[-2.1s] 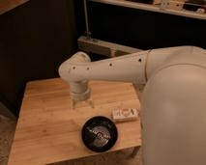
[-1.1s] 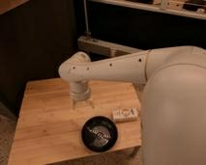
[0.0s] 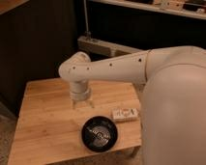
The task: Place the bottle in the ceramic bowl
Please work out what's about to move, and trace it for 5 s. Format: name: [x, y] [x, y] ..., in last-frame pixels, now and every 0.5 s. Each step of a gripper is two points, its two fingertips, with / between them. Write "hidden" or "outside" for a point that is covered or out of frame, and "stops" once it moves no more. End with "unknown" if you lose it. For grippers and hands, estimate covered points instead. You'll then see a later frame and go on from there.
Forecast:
robot's right gripper: [73, 108]/[93, 106] [76, 107]/[96, 106] [96, 108]/[116, 109] [118, 113]/[138, 119] [129, 117]/[149, 124] [130, 119]/[148, 114] [129, 116]/[144, 107] [129, 115]/[144, 106] [129, 115]/[144, 106] [134, 110]/[148, 99] [145, 105]/[151, 92]

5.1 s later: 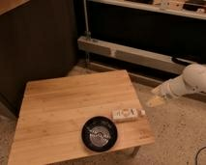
small bottle with white label: [127, 115] [127, 115] [127, 115] [127, 115] [127, 115] [127, 115] [127, 115] [127, 115] [128, 114] [129, 113] [130, 111]
robot's right gripper: [146, 105]/[151, 91] [150, 105]/[151, 89] [147, 108]/[147, 91] [145, 110]/[144, 93] [140, 115]/[138, 98] [137, 119]/[135, 102] [134, 120]/[131, 104] [131, 121]/[128, 106] [130, 116]/[129, 112] [129, 115]/[128, 114] [134, 106]/[134, 105]

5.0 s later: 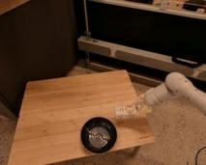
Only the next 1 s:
small bottle with white label: [130, 111] [120, 117] [110, 123]
robot's right gripper: [134, 106]/[134, 105] [130, 101]/[129, 100] [114, 114]/[113, 113]

